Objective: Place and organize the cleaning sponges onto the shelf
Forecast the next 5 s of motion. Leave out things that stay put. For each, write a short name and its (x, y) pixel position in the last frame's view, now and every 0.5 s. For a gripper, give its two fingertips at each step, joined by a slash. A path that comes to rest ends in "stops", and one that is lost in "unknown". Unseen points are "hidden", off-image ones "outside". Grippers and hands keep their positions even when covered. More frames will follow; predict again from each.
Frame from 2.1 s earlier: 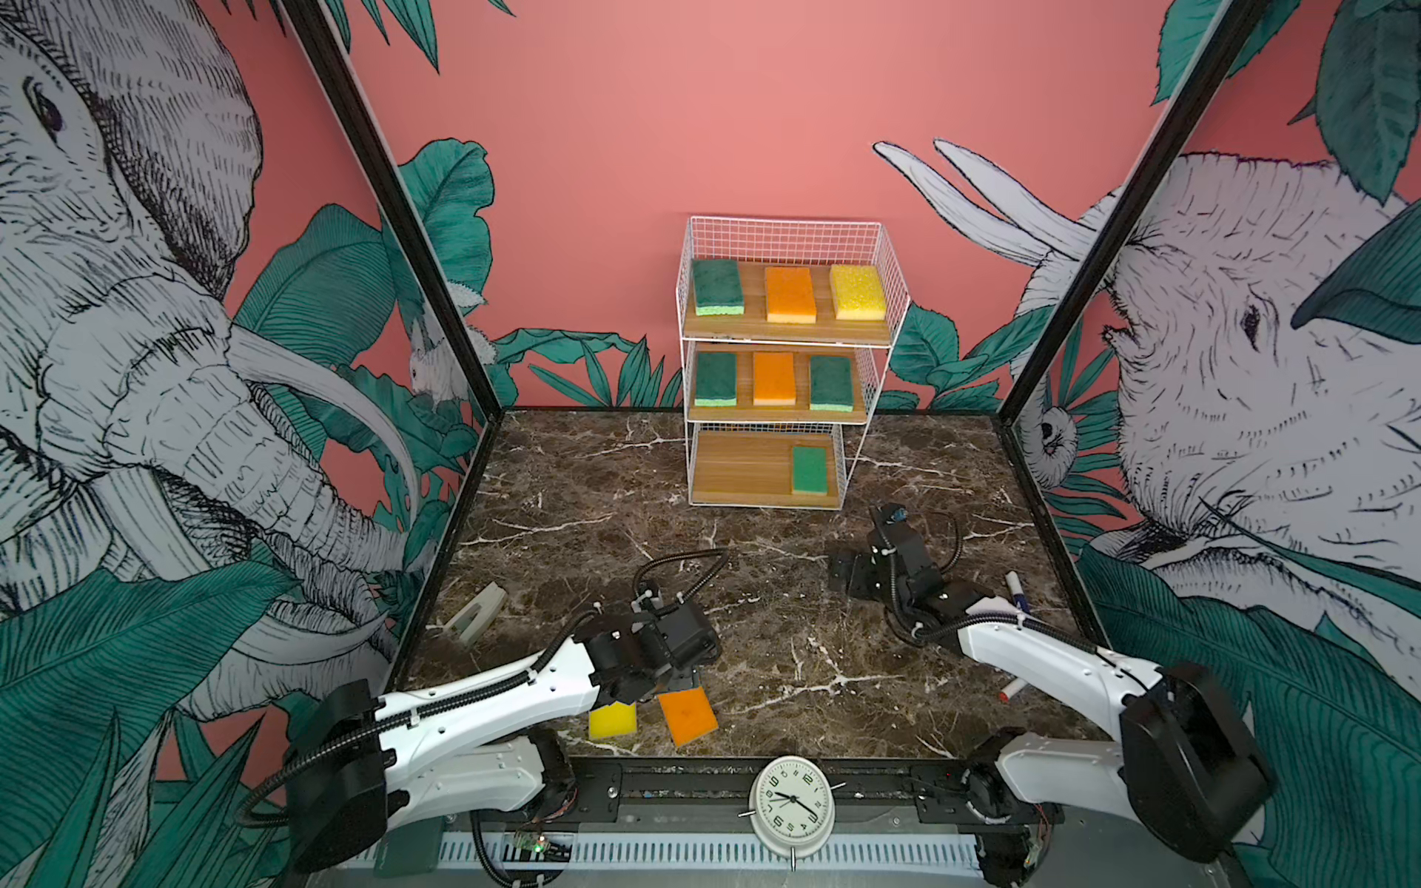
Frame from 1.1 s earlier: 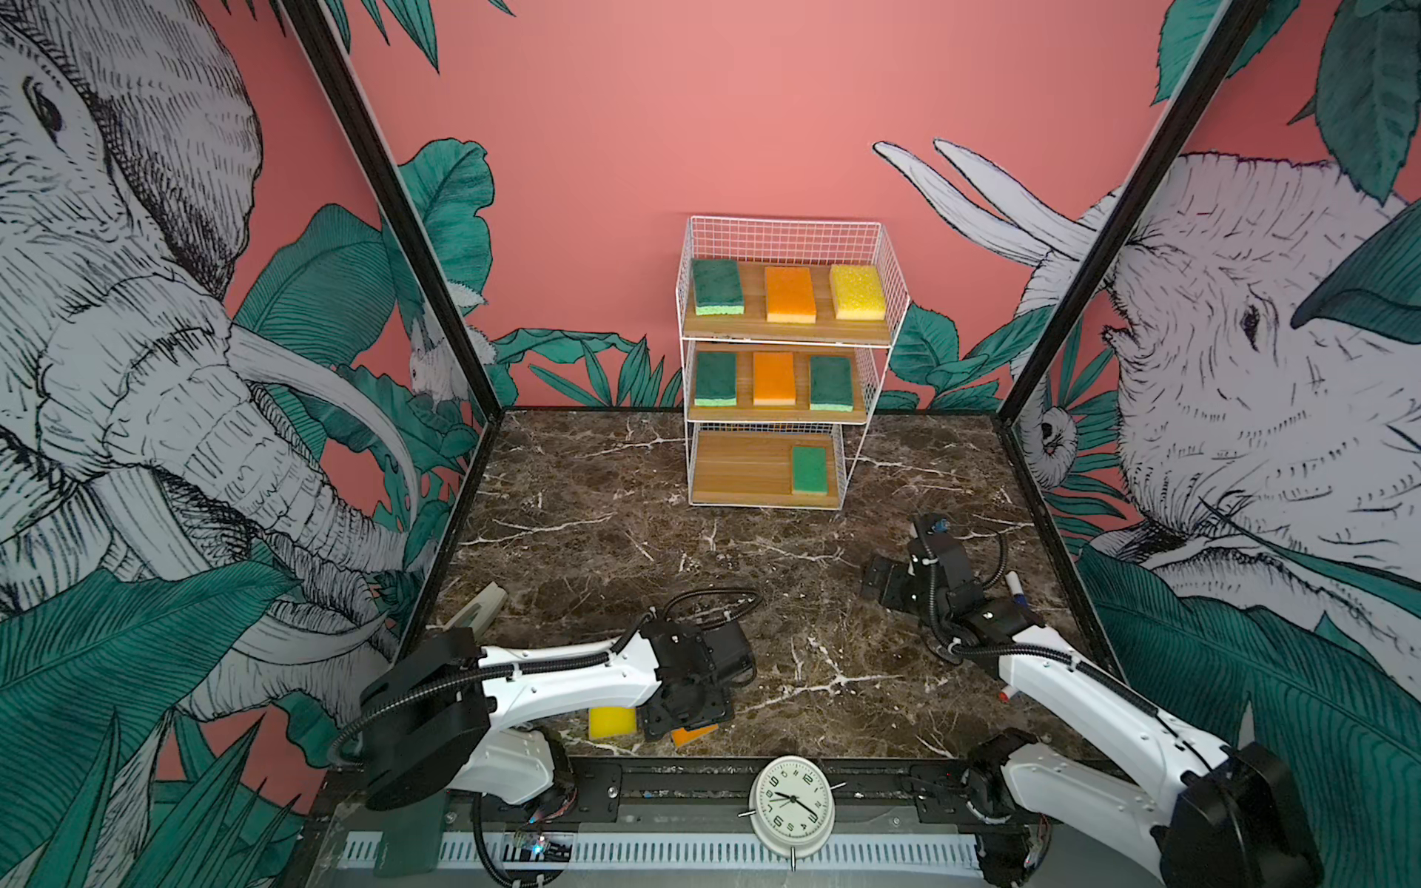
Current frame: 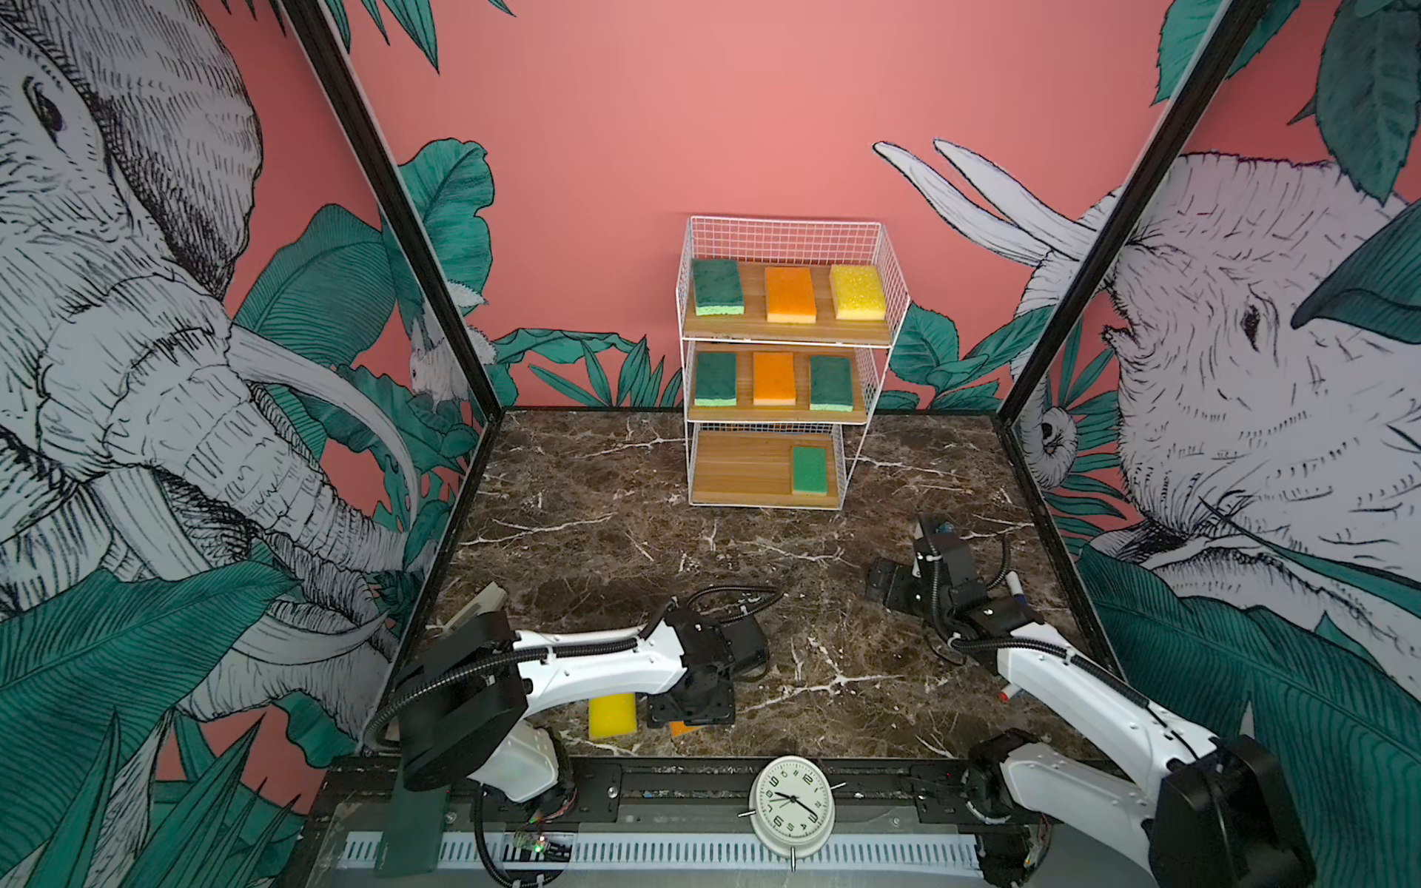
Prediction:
orange sponge: (686, 708) (715, 675) hidden hidden hidden hidden hidden hidden hidden (753, 477) (754, 471)
left gripper: (664, 710)/(710, 702) (697, 666)/(739, 682) (692, 661)/(734, 673) (696, 659)/(740, 667) (699, 662)/(744, 667) (701, 664)/(745, 668) (706, 628)/(748, 634) (714, 568)/(752, 578) (723, 525)/(761, 537) (732, 494)/(768, 502) (737, 479)/(773, 484)

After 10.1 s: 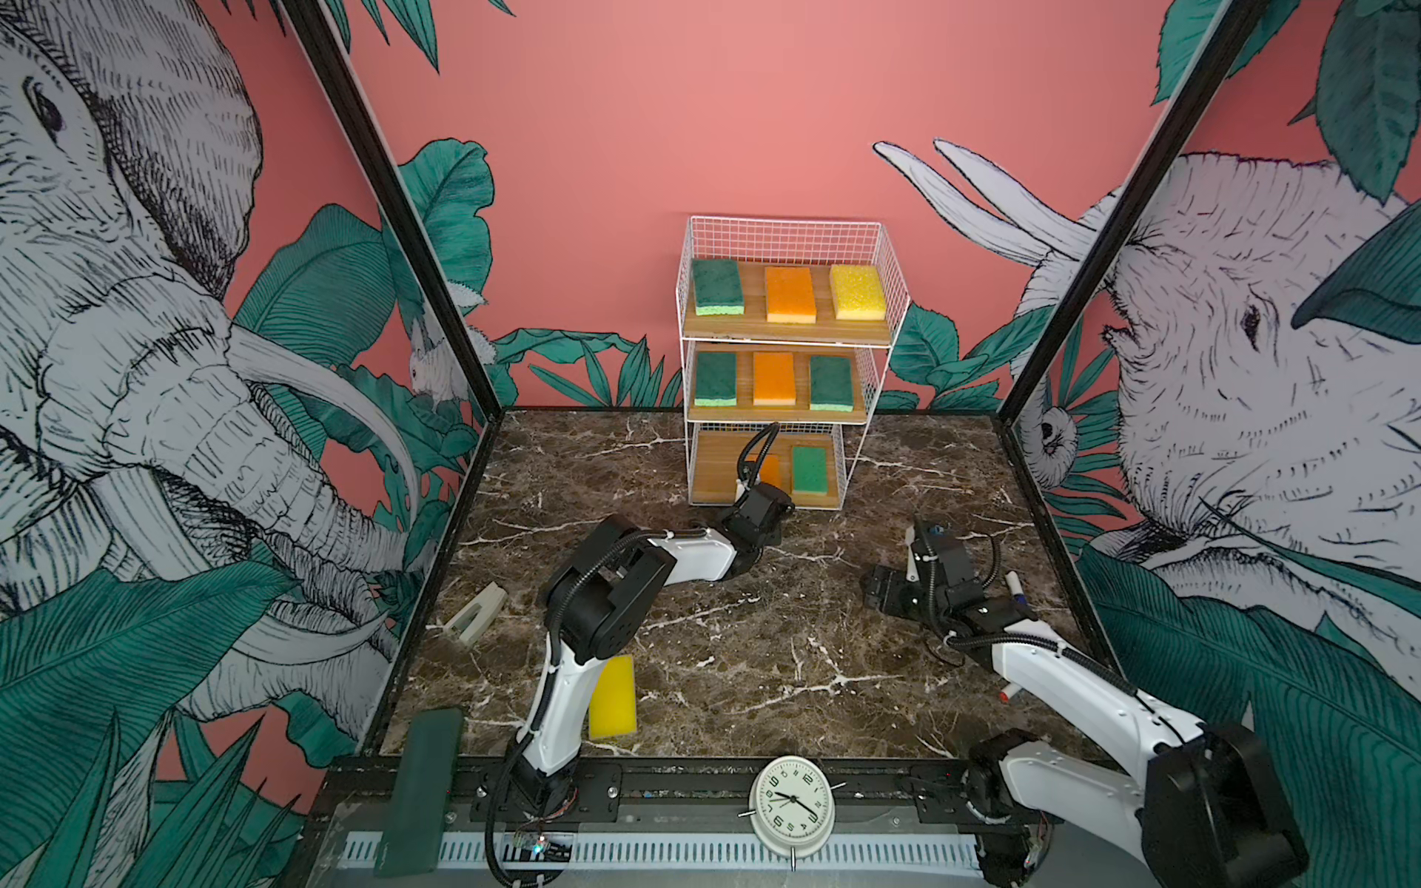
left gripper: (755, 502)/(764, 504) (755, 495)/(764, 497) (757, 491)/(766, 493) (759, 486)/(768, 488) (753, 497)/(762, 499) (726, 526)/(735, 531) (657, 596)/(683, 612) (606, 651)/(649, 667) (588, 683)/(641, 689) stops
right gripper: (861, 584)/(864, 573) (864, 586)/(866, 575) (864, 586)/(866, 575) (864, 586)/(866, 575) (862, 586)/(864, 575) (859, 586)/(862, 575) (844, 577)/(846, 566) (830, 575)/(832, 564) stops

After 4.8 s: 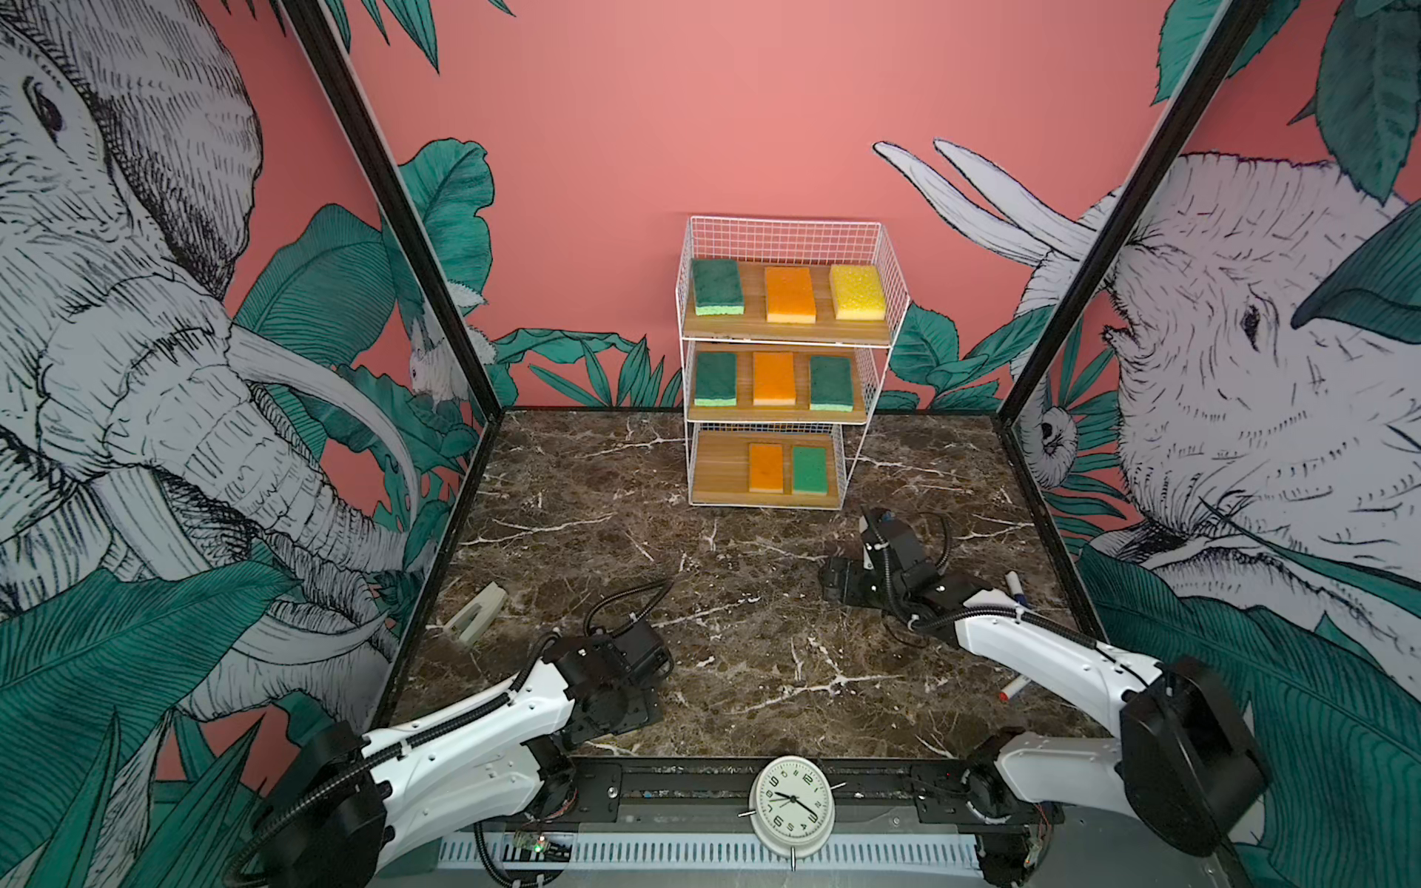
yellow sponge: hidden hidden hidden hidden (715, 579) (713, 579) (713, 577) hidden hidden hidden (717, 480)
left gripper: (591, 688)/(635, 695) (595, 682)/(639, 690) (659, 615)/(699, 626) (695, 575)/(732, 587) (693, 577)/(731, 589) (693, 579)/(731, 592) (693, 577)/(731, 591) (696, 559)/(733, 571) (702, 529)/(738, 539) (708, 511)/(744, 519) (702, 486)/(737, 493)
right gripper: (819, 577)/(821, 566) (824, 577)/(826, 566) (833, 577)/(835, 566) (840, 577)/(842, 566) (844, 579)/(847, 568) (846, 583)/(848, 572) (846, 586)/(848, 575) (847, 586)/(849, 575) (848, 586)/(850, 575) (842, 584)/(844, 573) (835, 579)/(837, 568)

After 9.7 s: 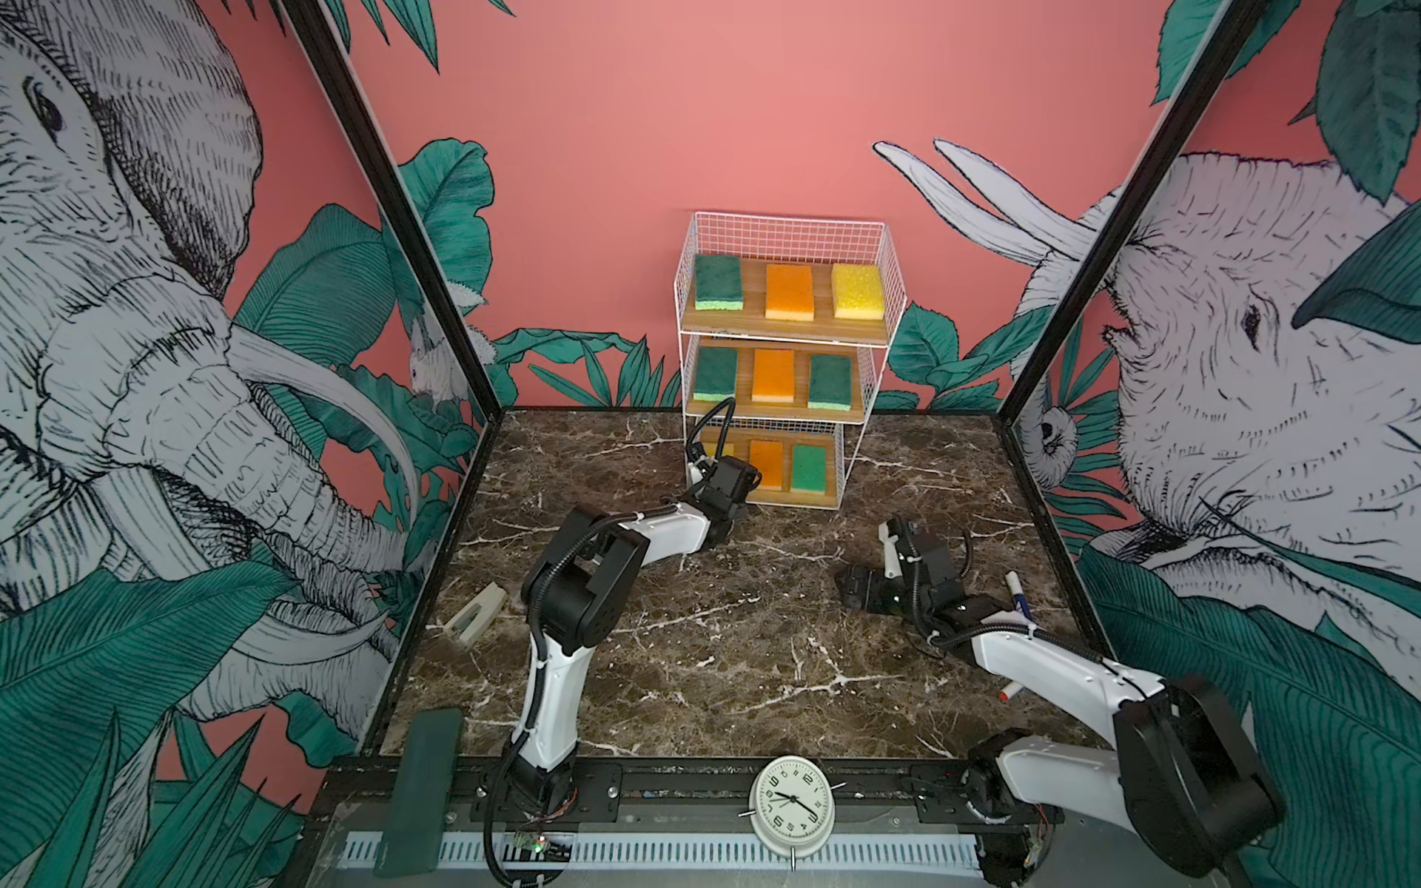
left gripper: (706, 486)/(719, 491) (708, 484)/(717, 486) (708, 484)/(717, 486) (708, 480)/(717, 482) (708, 480)/(717, 482) (709, 485)/(718, 487) (696, 496)/(705, 498) (631, 507)/(640, 510) (563, 511)/(574, 514) (559, 512)/(570, 514) (558, 525)/(569, 525)
right gripper: (837, 582)/(839, 571) (837, 582)/(839, 571) (837, 582)/(839, 571) (837, 582)/(839, 571) (837, 582)/(839, 571) (838, 582)/(840, 571) (850, 577)/(852, 566) (878, 562)/(881, 551) (913, 551)/(918, 540) (942, 557)/(949, 546) (928, 554)/(935, 544)

